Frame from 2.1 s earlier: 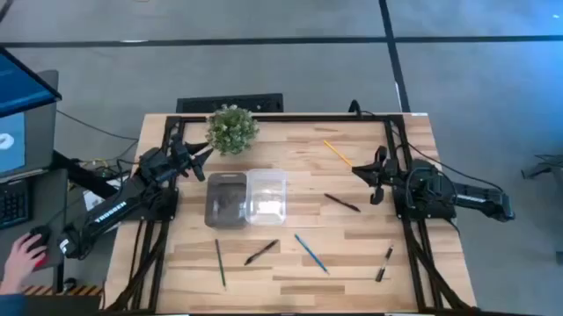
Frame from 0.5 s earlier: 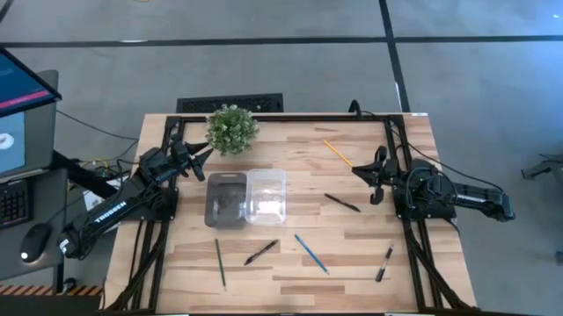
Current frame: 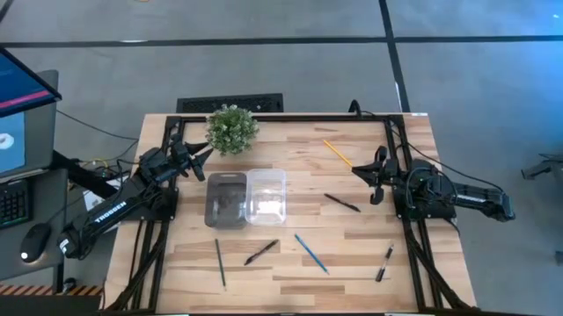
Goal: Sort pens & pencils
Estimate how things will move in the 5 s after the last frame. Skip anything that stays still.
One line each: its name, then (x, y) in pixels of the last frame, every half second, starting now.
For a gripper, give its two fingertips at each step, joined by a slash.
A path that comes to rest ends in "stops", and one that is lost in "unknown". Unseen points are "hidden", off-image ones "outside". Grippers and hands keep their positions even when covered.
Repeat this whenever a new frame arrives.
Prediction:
robot's right gripper: (352, 171)/(352, 168) (352, 171)/(352, 168) (352, 171)/(352, 168) (352, 171)/(352, 168) (352, 171)/(352, 168) (352, 169)/(353, 165) (352, 168)/(353, 165) (352, 171)/(353, 163) (352, 174)/(354, 161) (350, 175)/(353, 164) (342, 194)/(347, 183)

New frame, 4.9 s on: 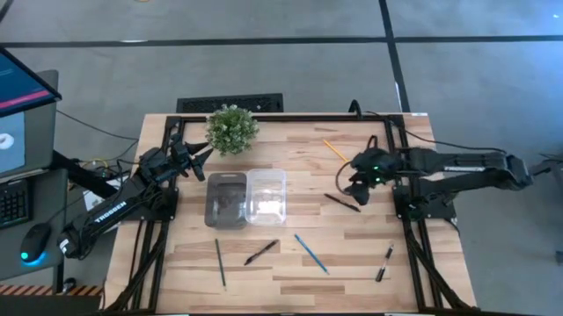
robot's right gripper: (344, 191)/(349, 181) (341, 203)/(347, 193) (344, 208)/(351, 198) (344, 209)/(351, 198) (344, 209)/(351, 198) (350, 215)/(355, 203) (350, 213)/(354, 205) (350, 211)/(352, 206) stops

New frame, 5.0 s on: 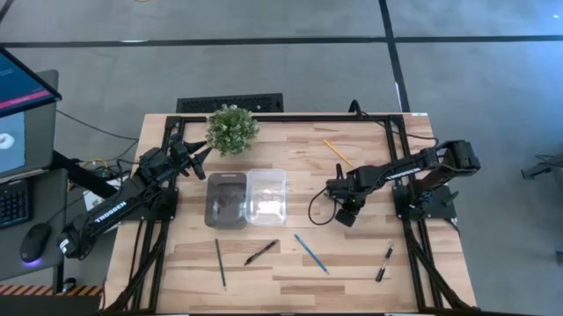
black pen: (341, 202) (331, 201) (312, 196) (287, 185) (273, 188) (268, 197) (272, 196) (274, 195) (274, 196) (271, 200) (268, 204)
clear plastic container: (266, 197) (266, 197) (266, 197) (266, 197) (266, 197) (269, 197) (276, 197) stops
robot's right gripper: (350, 213)/(351, 210) (340, 211)/(341, 208) (323, 205)/(324, 202) (290, 194)/(291, 191) (275, 196)/(276, 193) (270, 211)/(271, 209) (277, 206)/(279, 203) (281, 207)/(283, 204) (281, 208)/(283, 205) (276, 211)/(281, 205) (266, 212)/(271, 207)

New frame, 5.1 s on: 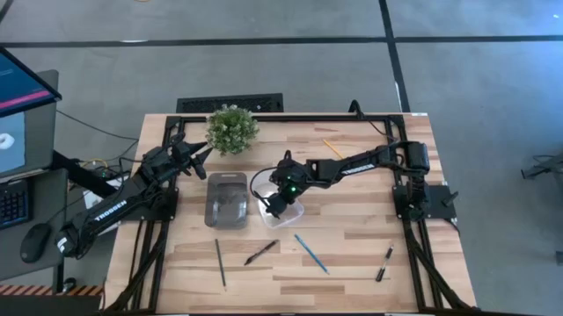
robot's right gripper: (265, 212)/(270, 207) (267, 190)/(268, 182) (300, 169)/(303, 157) (324, 184)/(330, 174) (356, 210)/(367, 205) (372, 237)/(385, 236) (372, 258)/(386, 257) (380, 270)/(394, 269) (377, 275)/(390, 273) (372, 274)/(384, 271) (371, 275)/(384, 274)

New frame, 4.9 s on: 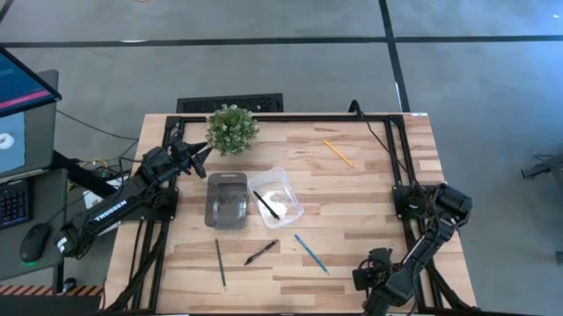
clear pen with black cap: (384, 263) (384, 263) (384, 263) (384, 263) (384, 262) (380, 258) (377, 253) (372, 244) (362, 225) (356, 215) (354, 212)
robot's right gripper: (372, 274)/(385, 273) (372, 274)/(385, 275) (371, 269)/(384, 269) (370, 269)/(383, 268) (367, 267)/(380, 267) (358, 270)/(370, 270) (357, 264)/(367, 264) (355, 251)/(364, 250) (348, 233)/(357, 232) (345, 227)/(352, 226) (344, 223)/(350, 224)

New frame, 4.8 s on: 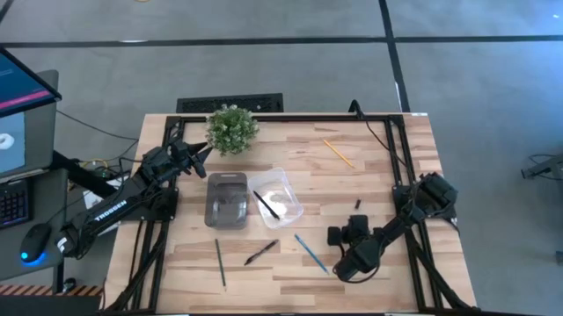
robot's right gripper: (345, 225)/(352, 225) (343, 223)/(350, 224) (333, 224)/(340, 223) (328, 206)/(331, 199) (313, 176)/(314, 169) (338, 147)/(340, 140) (353, 177)/(354, 169) (352, 197)/(349, 183) (345, 201)/(342, 187) (352, 212)/(345, 200) (348, 220)/(340, 208)

